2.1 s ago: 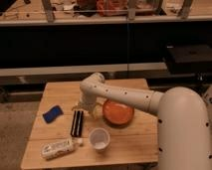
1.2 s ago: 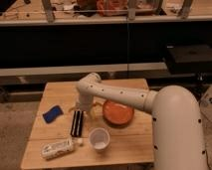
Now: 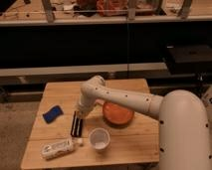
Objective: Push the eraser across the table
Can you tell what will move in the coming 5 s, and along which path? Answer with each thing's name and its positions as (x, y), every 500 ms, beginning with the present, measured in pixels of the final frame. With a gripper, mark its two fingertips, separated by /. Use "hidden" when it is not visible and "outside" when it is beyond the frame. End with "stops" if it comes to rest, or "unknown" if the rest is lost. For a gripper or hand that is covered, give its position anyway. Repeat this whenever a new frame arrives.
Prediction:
black striped eraser: (77, 124) (76, 124) (76, 124) (75, 124) (74, 124) (73, 124) (72, 124) (71, 125) (70, 125) (69, 125) (67, 126)
robot's right gripper: (81, 120)/(75, 118) (80, 119)/(79, 119) (86, 118)/(84, 118) (86, 124)/(85, 123) (83, 124)/(81, 124) (79, 125)/(78, 125) (78, 122)/(77, 122) (76, 124)/(75, 124) (74, 124)/(73, 124) (72, 125)/(71, 125) (71, 125)/(69, 125)

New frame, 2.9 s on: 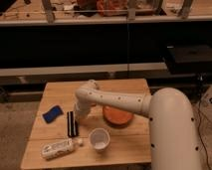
black striped eraser: (73, 124) (71, 125) (70, 125) (69, 125) (68, 126) (66, 126) (65, 126) (64, 127) (63, 127) (62, 127) (60, 128)
robot's right gripper: (78, 122)/(77, 122) (76, 124)/(75, 124) (75, 124)/(73, 124) (73, 124)/(71, 125) (71, 125)/(70, 125) (69, 125)/(68, 125) (68, 125)/(67, 126) (67, 126)/(66, 126) (66, 126)/(65, 126) stops

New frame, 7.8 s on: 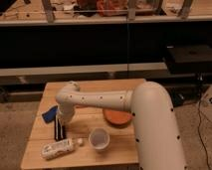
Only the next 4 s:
black striped eraser: (60, 128) (60, 128) (60, 128) (59, 128) (58, 128) (56, 129) (49, 132) (40, 134) (39, 135)
blue sponge: (52, 114) (52, 114) (52, 114) (51, 114) (51, 114) (50, 115) (49, 115) stops
robot's right gripper: (63, 126)/(62, 126) (63, 126)/(62, 126) (64, 126)/(63, 126) (64, 127)/(63, 127) (63, 128)/(62, 128) (61, 130)/(60, 130) (56, 133)/(55, 133) (47, 138)/(45, 138) (46, 138)/(44, 138)

